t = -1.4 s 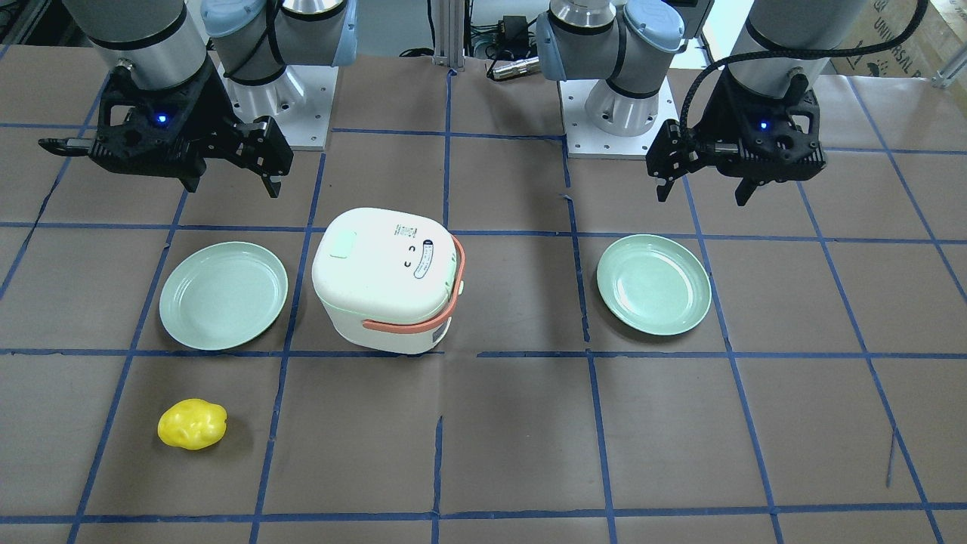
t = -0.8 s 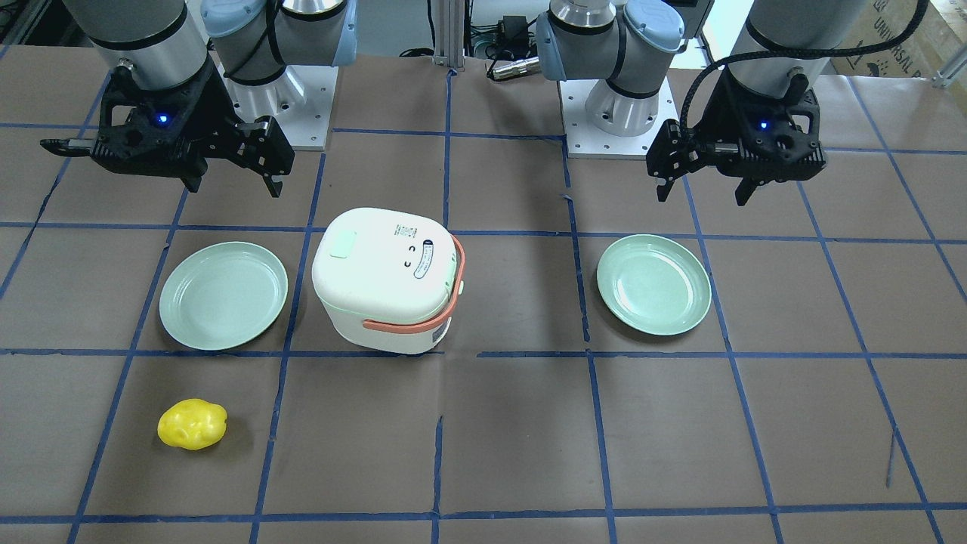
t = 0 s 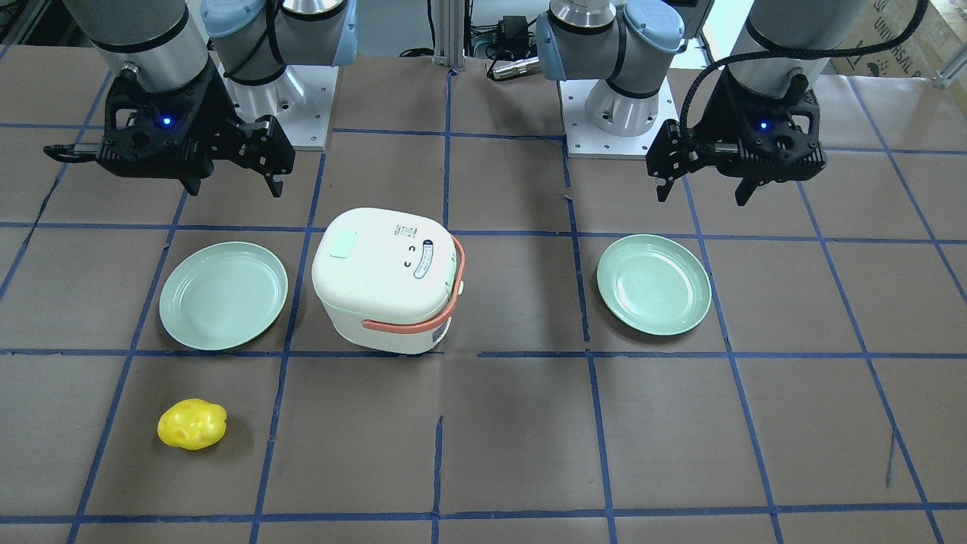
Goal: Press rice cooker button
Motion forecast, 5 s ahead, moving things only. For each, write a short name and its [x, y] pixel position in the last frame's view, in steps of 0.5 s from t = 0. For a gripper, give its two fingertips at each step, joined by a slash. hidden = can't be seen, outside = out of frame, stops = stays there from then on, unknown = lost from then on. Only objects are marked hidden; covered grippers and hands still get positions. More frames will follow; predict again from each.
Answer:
white rice cooker lid: [385, 261] [385, 261] [385, 261] [385, 261] [385, 261] [385, 261] [385, 261] [385, 261] [384, 260] [390, 257] [409, 247]
robot's right gripper: [275, 193]/[200, 190] [274, 196]/[199, 195] [283, 196]/[208, 194] [333, 205]/[266, 204] [347, 239]/[338, 239] [348, 252]/[344, 252] [348, 249]/[345, 249] [346, 242]/[343, 242] [346, 242]/[343, 242] [338, 233]/[330, 233] [266, 216]/[211, 211]

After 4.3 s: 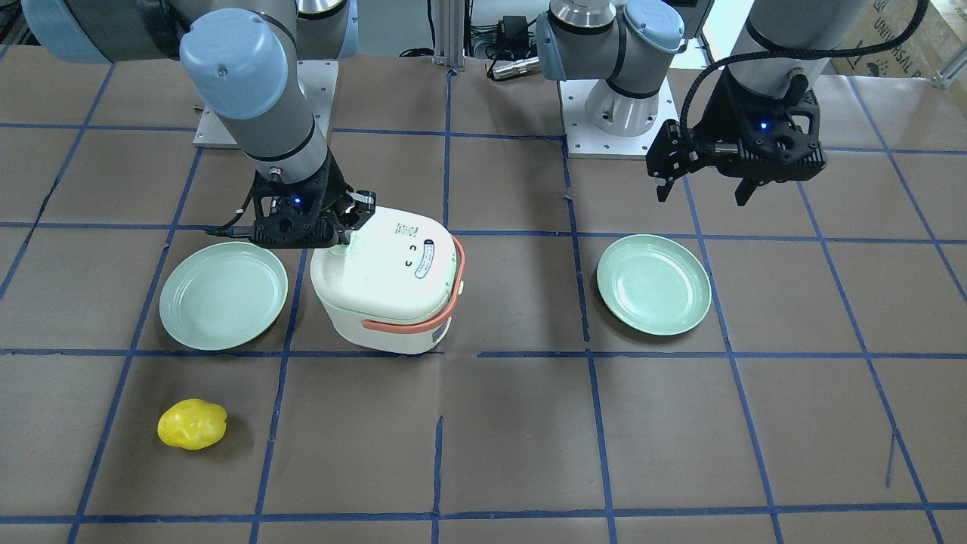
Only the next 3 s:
white rice cooker lid: [384, 260] [403, 250] [423, 239] [438, 231] stops
robot's right gripper: [343, 239]/[339, 239] [294, 221]/[253, 218] [243, 208]/[161, 205] [254, 202]/[173, 201] [261, 193]/[182, 193] [269, 187]/[192, 185] [274, 186]/[198, 182]

